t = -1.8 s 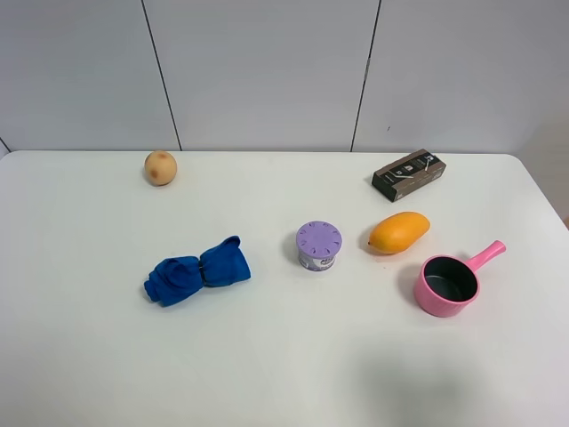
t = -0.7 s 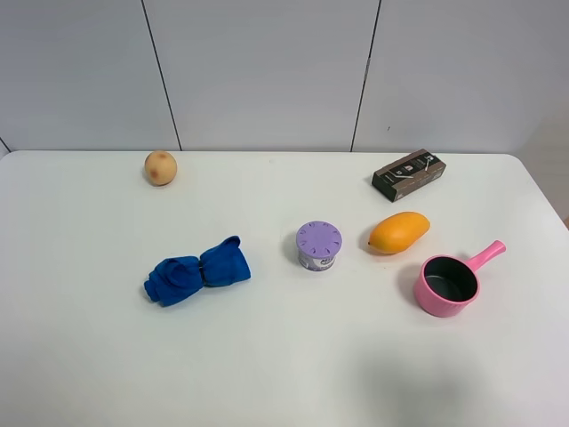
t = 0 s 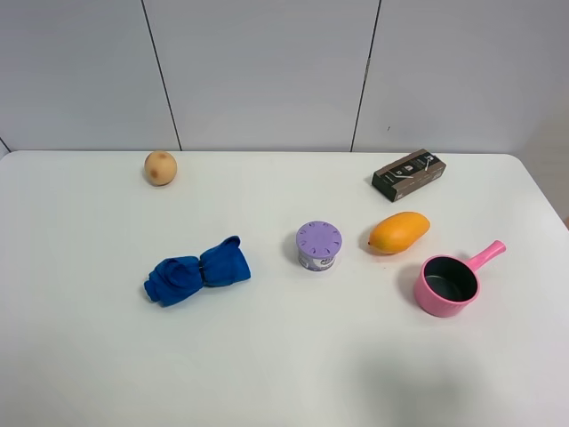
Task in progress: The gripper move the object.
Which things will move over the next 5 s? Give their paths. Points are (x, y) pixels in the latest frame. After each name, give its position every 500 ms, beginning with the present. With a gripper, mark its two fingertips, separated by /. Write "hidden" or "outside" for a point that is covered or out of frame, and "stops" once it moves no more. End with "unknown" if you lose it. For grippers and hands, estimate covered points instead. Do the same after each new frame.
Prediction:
black robot gripper: outside outside outside outside outside (462, 141)/(463, 135) (461, 149)/(462, 142) (415, 159)/(413, 151) (356, 197)/(363, 183) (308, 250)/(329, 227) (303, 254)/(332, 228)

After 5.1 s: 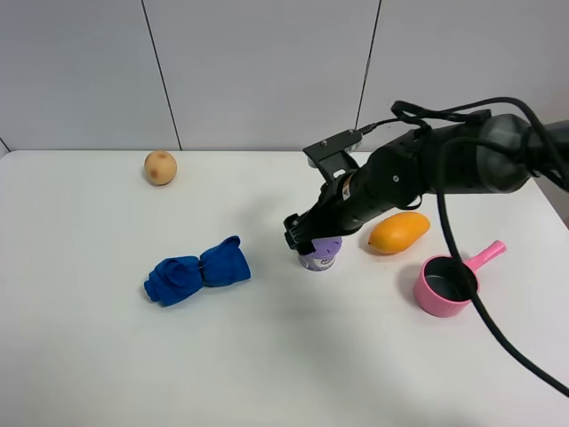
purple-lidded cup: (318, 246) (318, 246) (318, 246) (318, 246) (318, 246) (322, 237) (329, 220) (365, 200) (437, 185) (481, 179) (459, 193)
black robot gripper: (302, 254)/(333, 228) (298, 256)/(332, 231) (300, 260)/(332, 234) (303, 264)/(332, 237) (305, 268)/(333, 240) (314, 258)/(332, 232) (322, 242)/(339, 215) (357, 220)/(373, 195) (427, 199)/(447, 180) (468, 190)/(494, 177) (444, 203)/(473, 193)

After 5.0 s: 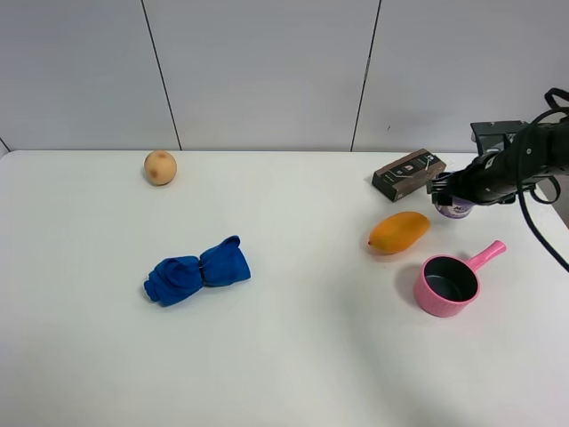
purple-lidded cup: (456, 195) (454, 206) (460, 207) stops
black robot gripper: (441, 205)/(470, 194) (438, 213)/(470, 206) (439, 211)/(480, 209) (442, 206)/(488, 207) (446, 198)/(493, 199) (449, 190)/(498, 191) (479, 184)/(500, 181) (517, 175)/(519, 169) outside outside outside

